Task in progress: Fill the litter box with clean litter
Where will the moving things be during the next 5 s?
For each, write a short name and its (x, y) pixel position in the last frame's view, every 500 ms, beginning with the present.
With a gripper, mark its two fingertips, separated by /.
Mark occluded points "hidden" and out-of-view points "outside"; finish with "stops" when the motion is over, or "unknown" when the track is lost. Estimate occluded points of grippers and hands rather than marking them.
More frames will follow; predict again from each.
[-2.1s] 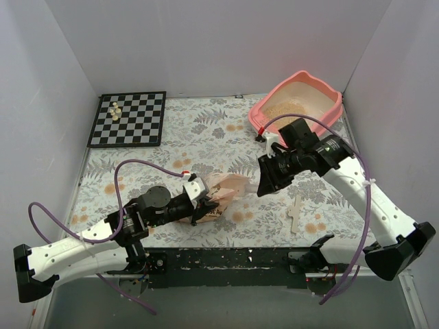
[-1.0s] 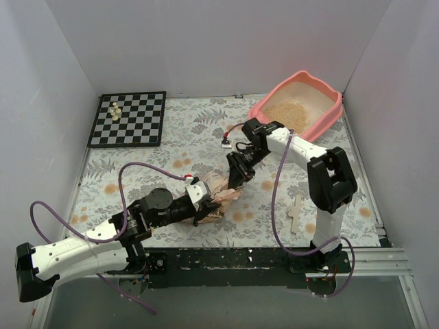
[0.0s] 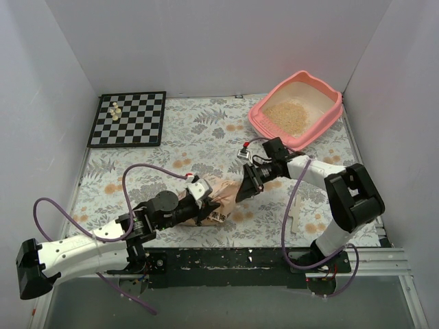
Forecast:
clear plastic scoop: hidden (232, 199) (242, 202) (248, 203) (251, 201) (250, 203) (253, 196) (258, 182) (271, 159) (288, 136) (305, 113)
robot's left gripper: (219, 202)/(220, 203) (220, 200)/(221, 201) (222, 202)/(222, 203) (223, 202)/(223, 202) (222, 201)/(223, 202) (219, 194)/(220, 194) (219, 188)/(219, 189) (219, 178)/(220, 179) (217, 179)/(218, 179) (220, 186)/(221, 187) (225, 192)/(226, 193)
robot's right gripper: (235, 199)/(235, 200) (250, 207)/(250, 208) (258, 213)/(259, 214) (261, 217)/(262, 218) (264, 216)/(264, 216) (264, 219)/(264, 221) (266, 215)/(266, 218) (272, 206)/(271, 207) (276, 171)/(277, 174) (283, 135)/(284, 138) (301, 123)/(302, 126)

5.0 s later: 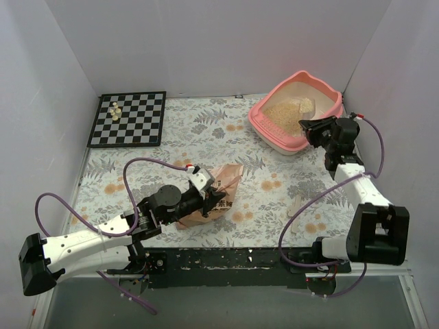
peach printed litter bag: (210, 197) (210, 197) (211, 198) (216, 202) (226, 211) (226, 209) (226, 198) (230, 189) (228, 193) stops
clear plastic scoop: (307, 112) hidden hidden hidden (264, 136) (253, 156) stops
robot's left gripper: (225, 193)/(226, 193) (226, 196)/(227, 197) (226, 197)/(226, 198) (228, 201)/(228, 202) (232, 206)/(232, 207) (230, 185)/(231, 187) (222, 163)/(222, 165) (226, 167)/(226, 168) (220, 171)/(221, 175) (190, 162)/(203, 186) (197, 163)/(208, 184)
robot's right gripper: (301, 122)/(302, 126) (298, 118)/(302, 121) (298, 120)/(303, 120) (294, 120)/(299, 119) (269, 161)/(273, 159) (258, 169)/(262, 167) (259, 173)/(267, 169) (272, 160)/(284, 156) (271, 179)/(281, 172) (273, 189)/(282, 180) (270, 191)/(279, 182)

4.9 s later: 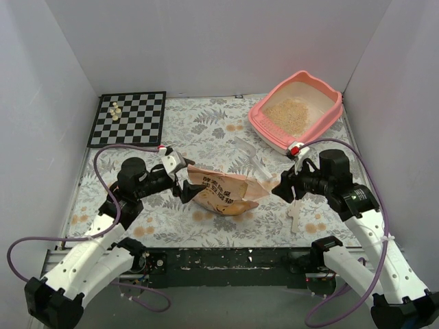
peach printed litter bag: (227, 193) (226, 192) (226, 191) (224, 189) (224, 187) (222, 186) (221, 186) (220, 187) (221, 191) (222, 200) (224, 206)
robot's left gripper: (195, 163)/(206, 185) (204, 164)/(211, 183) (209, 177)/(209, 177) (204, 174)/(205, 174) (201, 172)/(202, 173) (200, 172)/(201, 173) (201, 172)/(201, 173) (201, 173)/(201, 173) (205, 179)/(205, 179) (201, 207)/(201, 207) (198, 222)/(199, 222)
robot's right gripper: (271, 190)/(280, 181) (270, 191)/(278, 182) (268, 194)/(275, 185) (263, 197)/(270, 184) (255, 203)/(261, 183) (251, 197)/(257, 177) (248, 195)/(251, 177) (245, 186)/(245, 186) (247, 187)/(247, 187) (253, 207)/(253, 207) (253, 196)/(256, 198)

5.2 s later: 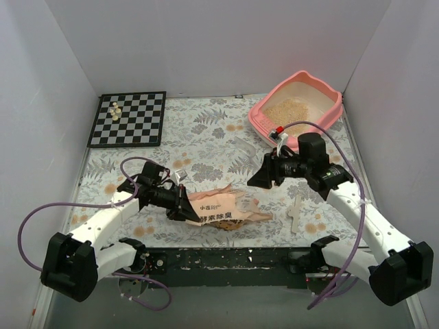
peach printed litter bag: (225, 208) (225, 208) (225, 208) (224, 207) (229, 200) (234, 195) (235, 197) (235, 198) (233, 199) (230, 200) (229, 202)
robot's left gripper: (199, 220)/(200, 220) (200, 218)/(200, 218) (200, 217)/(200, 217) (201, 214)/(201, 213) (197, 168)/(199, 168) (223, 182)/(227, 191) (221, 185)/(226, 201) (226, 197)/(226, 199) (223, 195)/(223, 196) (221, 196)/(221, 197) (218, 197)/(218, 198)
robot's right gripper: (247, 183)/(253, 178) (231, 216)/(232, 201) (231, 228)/(232, 212) (232, 221)/(232, 217) (241, 196)/(241, 196) (242, 201)/(242, 201) (242, 202)/(242, 202) (243, 201)/(243, 201) (248, 200)/(249, 191) (255, 202)/(255, 191) (252, 205)/(252, 196)

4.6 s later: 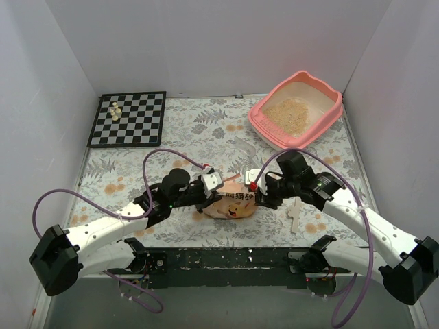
long beige bag clip: (295, 213) (295, 213) (295, 213) (295, 213) (295, 213) (295, 213) (295, 213) (297, 204) (288, 172) (266, 155) (249, 149)
robot's left gripper: (220, 196)/(221, 197) (217, 197)/(218, 198) (211, 191)/(212, 191) (211, 192)/(212, 193) (212, 191)/(212, 192) (212, 191)/(212, 192) (212, 191)/(212, 192) (212, 190)/(213, 192) (227, 158)/(231, 165) (233, 126)/(235, 127) (237, 131)/(235, 133)
robot's right gripper: (254, 204)/(254, 194) (253, 200)/(253, 200) (254, 190)/(254, 190) (264, 177)/(281, 163) (292, 202)/(308, 203) (289, 211)/(304, 213) (291, 211)/(295, 211) (300, 206)/(300, 206) (297, 167)/(297, 167) (273, 155)/(273, 155) (260, 147)/(260, 147)

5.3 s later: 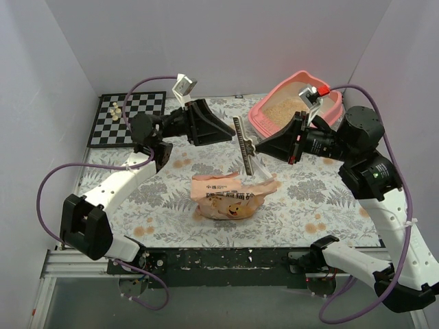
long beige bag clip: (245, 146) (241, 149) (240, 149) (239, 150) (239, 151) (239, 151) (238, 152) (241, 156) (248, 163) (255, 170) (259, 174)
robot's left gripper: (235, 132)/(232, 135) (234, 130)/(230, 135) (234, 130)/(232, 132) (234, 131)/(233, 132) (234, 130)/(234, 130) (234, 130)/(234, 130) (234, 130)/(234, 130) (228, 144)/(227, 148) (217, 166)/(220, 174) (220, 186)/(224, 196) (220, 192)/(221, 194)
robot's right gripper: (255, 145)/(255, 145) (250, 148)/(250, 148) (248, 150)/(248, 150) (250, 152)/(255, 144) (254, 155)/(259, 144) (247, 153)/(251, 145) (246, 151)/(247, 147) (255, 143)/(255, 143) (271, 161)/(271, 161) (267, 169)/(267, 169) (263, 172)/(263, 172)

